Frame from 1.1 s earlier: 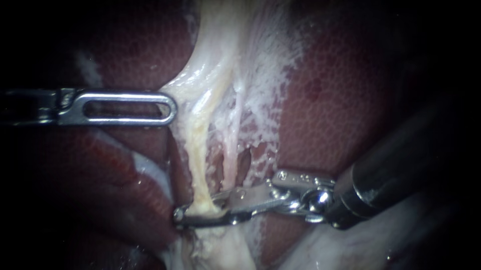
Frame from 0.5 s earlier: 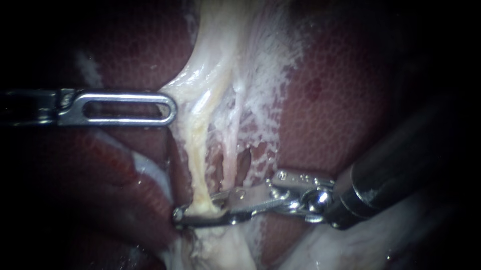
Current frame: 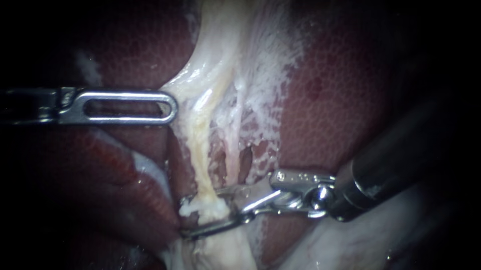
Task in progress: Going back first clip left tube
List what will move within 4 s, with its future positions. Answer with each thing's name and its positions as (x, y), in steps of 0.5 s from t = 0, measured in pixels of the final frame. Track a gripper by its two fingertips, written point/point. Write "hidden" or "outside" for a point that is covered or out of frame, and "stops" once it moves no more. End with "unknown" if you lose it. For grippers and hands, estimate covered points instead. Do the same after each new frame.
white surgical clip: (204, 207) (205, 205) (207, 203) (207, 202) (207, 203) (207, 204) (207, 204) (208, 204) (215, 206)
yellowish cystic duct with gallbladder neck: (201, 122) (202, 121) (203, 120) (203, 120) (203, 120) (203, 120) (203, 120) (206, 121) (220, 127)
left gripper: (177, 108)/(174, 110) (178, 108)/(175, 110) (178, 107)/(175, 110) (178, 107)/(175, 110) (178, 107)/(175, 110) (178, 107)/(175, 110) (179, 107)/(176, 110) (183, 110)/(180, 112) (201, 124)/(198, 127)
right gripper: (180, 200)/(183, 235) (180, 197)/(184, 235) (180, 193)/(185, 235) (189, 185)/(195, 231) (227, 168)/(233, 216) (272, 146)/(279, 197) (292, 128)/(302, 182) stops

